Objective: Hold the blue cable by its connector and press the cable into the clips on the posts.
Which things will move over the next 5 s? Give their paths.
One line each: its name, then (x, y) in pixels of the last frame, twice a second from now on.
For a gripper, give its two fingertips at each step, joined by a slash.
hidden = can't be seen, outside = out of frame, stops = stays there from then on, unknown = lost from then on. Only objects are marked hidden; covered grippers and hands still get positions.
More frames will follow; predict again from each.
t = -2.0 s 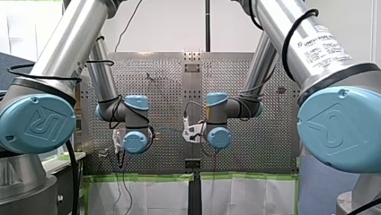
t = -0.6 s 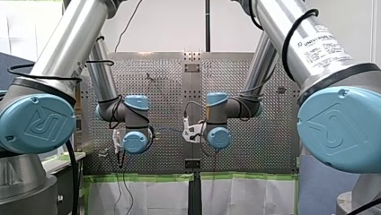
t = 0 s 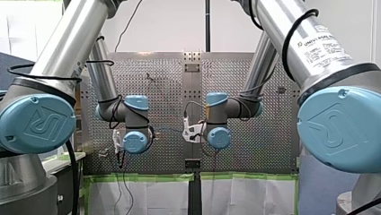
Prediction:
blue cable: (137, 162) (137, 162) (137, 162) (137, 162) (137, 162) (137, 164) (136, 169) (136, 169) (135, 169) (132, 162) (131, 154)
left gripper: (149, 131)/(149, 135) (149, 131)/(149, 135) (149, 131)/(149, 135) (149, 131)/(149, 135) (149, 131)/(149, 136) (148, 135)/(148, 140) (146, 146)/(146, 150) (146, 146)/(146, 150) (145, 146)/(145, 150) (143, 135)/(143, 140) (145, 120)/(145, 125)
right gripper: (210, 130)/(210, 134) (210, 130)/(210, 134) (210, 130)/(210, 134) (210, 130)/(210, 134) (210, 130)/(210, 134) (210, 133)/(210, 137) (211, 140)/(211, 144) (211, 140)/(211, 144) (211, 140)/(211, 144) (207, 125)/(207, 128) (203, 106)/(203, 109)

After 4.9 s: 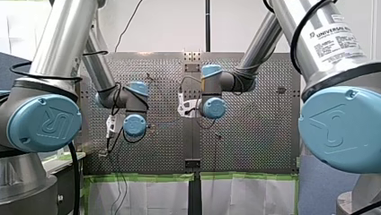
blue cable: (131, 156) (130, 148) (129, 143) (129, 141) stops
left gripper: (145, 124)/(145, 128) (147, 107)/(147, 112) (146, 93)/(146, 97) (144, 86)/(144, 91) (143, 78)/(143, 83) (143, 78)/(143, 83) (142, 77)/(142, 82) stops
right gripper: (204, 109)/(204, 112) (201, 94)/(201, 98) (195, 93)/(195, 97) (190, 87)/(190, 91) (188, 82)/(188, 86) (189, 79)/(189, 83) (189, 76)/(189, 80) (190, 73)/(190, 76) stops

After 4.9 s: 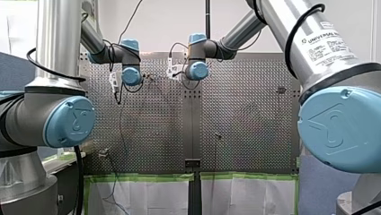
blue cable: (129, 138) (129, 138) (129, 137) (129, 136) (130, 136) (131, 136) (133, 136) (135, 137) stops
left gripper: (141, 75)/(141, 80) (140, 75)/(140, 80) (141, 74)/(141, 78) (139, 75)/(139, 80) (139, 76)/(139, 80) (137, 78)/(137, 83) (140, 81)/(139, 85) (143, 82)/(142, 85) (147, 78)/(146, 82) (148, 75)/(148, 79) (150, 74)/(149, 77)
right gripper: (190, 71)/(190, 74) (191, 72)/(191, 75) (193, 74)/(193, 77) (196, 75)/(196, 78) stops

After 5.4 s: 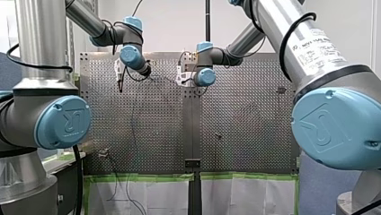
left gripper: (151, 72)/(150, 76) (156, 72)/(156, 76) (161, 72)/(160, 76) (162, 73)/(161, 77) (162, 73)/(162, 77) (163, 72)/(163, 76) (164, 71)/(163, 75) (166, 76)/(165, 79) (168, 90)/(168, 94) (173, 104)/(172, 108) (179, 111)/(178, 115)
right gripper: (199, 77)/(199, 80) (200, 77)/(200, 80) (201, 77)/(201, 80) (201, 77)/(201, 80) (201, 77)/(201, 80) (201, 77)/(201, 80) (201, 77)/(201, 80) (202, 80)/(202, 84) (206, 93)/(206, 97) (211, 105)/(211, 108) (218, 109)/(219, 112)

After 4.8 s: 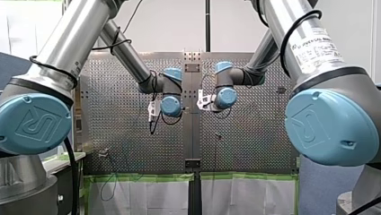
blue cable: (141, 132) (142, 131) (144, 131) (146, 131) (147, 132) (149, 132) (151, 133) stops
left gripper: (177, 108)/(176, 112) (181, 116)/(180, 119) (185, 123)/(185, 126) (190, 129)/(189, 133) (197, 132)/(196, 136) (204, 135)/(203, 139) (210, 139)/(209, 143) (214, 139)/(213, 142) (215, 137)/(214, 141) stops
right gripper: (215, 106)/(216, 109) (222, 113)/(223, 116) (229, 120)/(229, 124) (235, 127)/(236, 131) (240, 133)/(240, 137) (246, 136)/(246, 139) (251, 137)/(252, 141) (255, 136)/(256, 140) (258, 134)/(258, 138) stops

